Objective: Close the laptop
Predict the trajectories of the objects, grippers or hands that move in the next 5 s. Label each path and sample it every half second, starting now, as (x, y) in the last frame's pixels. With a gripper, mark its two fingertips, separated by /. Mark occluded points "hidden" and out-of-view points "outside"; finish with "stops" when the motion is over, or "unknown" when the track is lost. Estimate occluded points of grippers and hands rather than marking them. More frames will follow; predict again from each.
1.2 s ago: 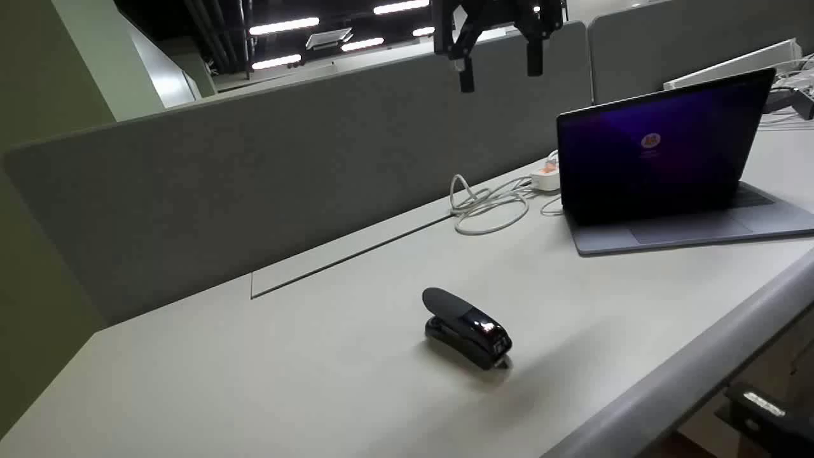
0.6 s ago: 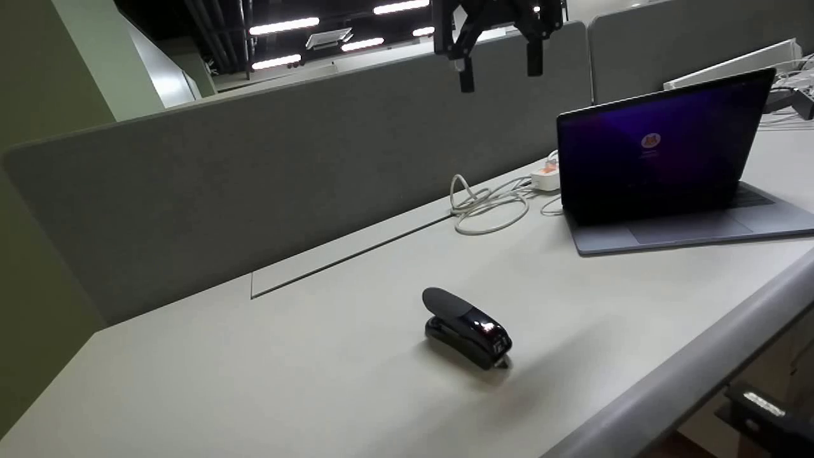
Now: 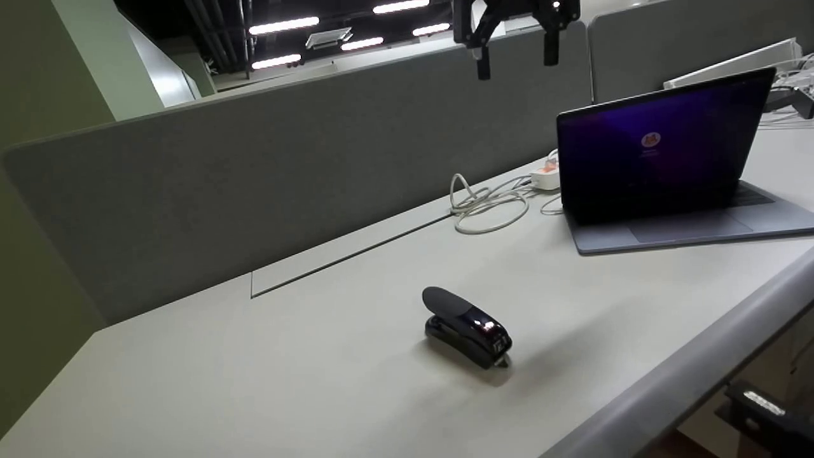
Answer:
gray laptop: (674, 168) (674, 168) (674, 168) (674, 168) (674, 168) (674, 168) (674, 169) (675, 171) (676, 173) (678, 183) (682, 196)
black two-finger gripper: (485, 78)/(551, 64) (556, 34)/(623, 24) (610, 8)/(682, 0) (627, 15)/(702, 6) (637, 39)/(711, 29) (621, 71)/(688, 61) (605, 90)/(669, 81) (602, 105)/(667, 96) (600, 119)/(665, 110) (604, 140)/(669, 132) (612, 166)/(678, 158)

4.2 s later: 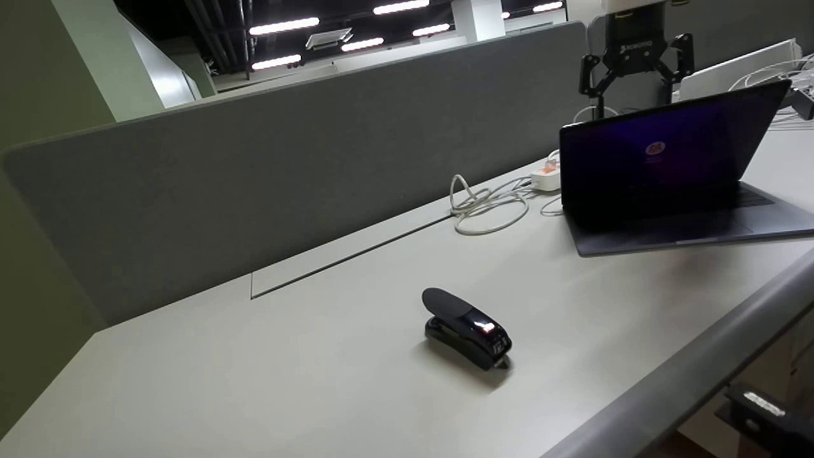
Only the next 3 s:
gray laptop: (677, 174) (680, 188) (683, 202) (686, 215) stops
black two-finger gripper: (599, 125)/(664, 116) (607, 150)/(673, 142) (615, 176)/(682, 169) (622, 202)/(690, 195) (619, 224)/(688, 217) (618, 232)/(690, 226) (617, 238)/(691, 233)

